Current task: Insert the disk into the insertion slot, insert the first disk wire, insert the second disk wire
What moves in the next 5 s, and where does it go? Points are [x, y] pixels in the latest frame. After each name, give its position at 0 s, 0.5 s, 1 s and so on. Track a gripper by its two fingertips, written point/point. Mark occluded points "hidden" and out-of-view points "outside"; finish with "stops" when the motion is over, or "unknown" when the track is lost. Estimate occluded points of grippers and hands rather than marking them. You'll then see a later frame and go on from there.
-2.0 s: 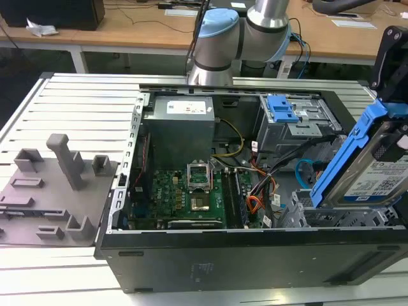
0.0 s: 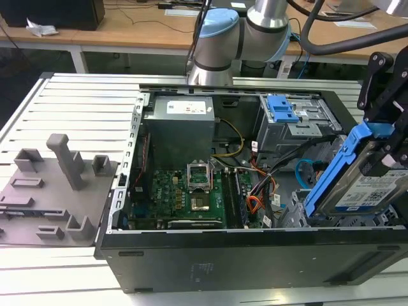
hard disk in blue caddy: [370, 171] [368, 164] [367, 162] [365, 161] [361, 164] [358, 167] [356, 170] [355, 172] [353, 175] [350, 179] [347, 182]
gripper: [361, 148]/[373, 165] [360, 141]/[371, 157] [357, 137]/[368, 152] [354, 139]/[365, 154] [351, 141]/[362, 156] [347, 147]/[357, 162] [346, 149]/[355, 165] [344, 152]/[353, 167] [342, 155]/[351, 170] [340, 158]/[349, 173] [337, 162]/[346, 177]

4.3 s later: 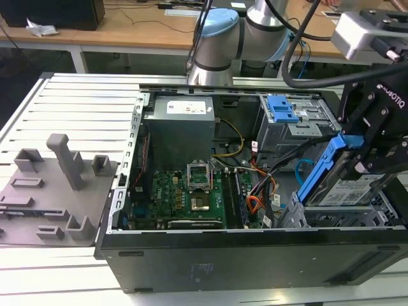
hard disk in blue caddy: [351, 177] [348, 181] [347, 182] [337, 196] [327, 210] stops
gripper: [341, 157]/[350, 172] [338, 161]/[347, 176] [337, 162]/[346, 177] [336, 160]/[347, 179] [337, 161]/[346, 178] [340, 168]/[342, 171] [341, 169]/[341, 170] [344, 169]/[344, 170] [348, 168]/[348, 169] [345, 171]/[346, 171] [343, 174]/[344, 174]

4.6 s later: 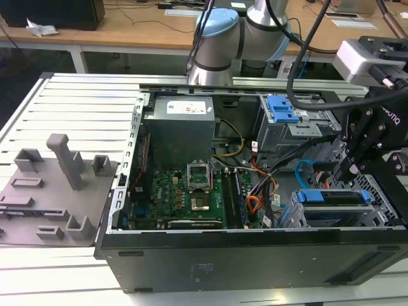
gripper: [345, 172]/[345, 172] [343, 174]/[343, 175] [341, 178]/[341, 178] [340, 178]/[341, 178] [341, 178]/[341, 178] [339, 176]/[342, 181] [337, 171]/[345, 185] [345, 171]/[353, 185] [351, 170]/[360, 185] [353, 169]/[361, 183] [352, 166]/[361, 180]

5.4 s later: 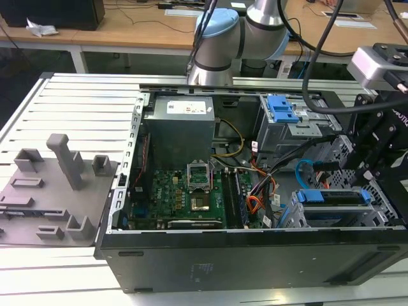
gripper: [350, 164]/[359, 178] [348, 160]/[357, 174] [347, 158]/[355, 171] [344, 153]/[351, 165] [342, 152]/[350, 165] [341, 154]/[349, 166] [339, 155]/[346, 168] [338, 157]/[345, 169] [337, 156]/[344, 168] [331, 153]/[338, 165] [328, 154]/[335, 166]

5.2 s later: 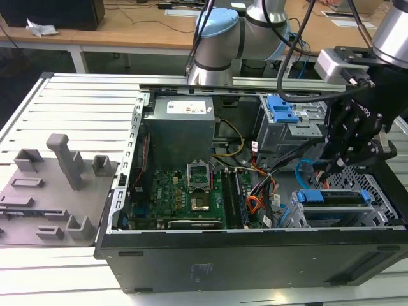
red and orange disk power wire: [323, 179] [322, 179] [322, 179] [322, 178] [322, 178] [324, 178] [325, 178] [327, 180] [329, 182] [331, 184] [333, 187]
gripper: [328, 155]/[334, 167] [327, 156]/[334, 167] [329, 160]/[332, 164] [330, 160]/[331, 163] [333, 160]/[335, 163] [334, 161]/[336, 164] [339, 169]/[341, 172] [342, 173]/[344, 177] [344, 177]/[346, 180] [346, 181]/[348, 185] [350, 187]/[352, 191]

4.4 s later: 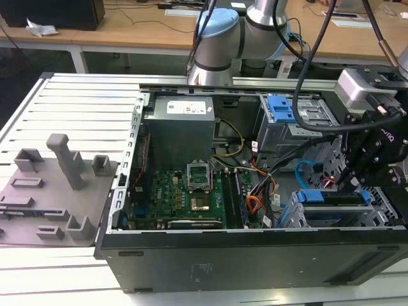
gripper: [346, 180]/[348, 184] [349, 186]/[351, 189] [351, 188]/[353, 192] [347, 183]/[349, 187] [347, 182]/[349, 186] [348, 181]/[350, 185] [347, 182]/[349, 185] [347, 182]/[349, 186] [347, 184]/[349, 188] stops

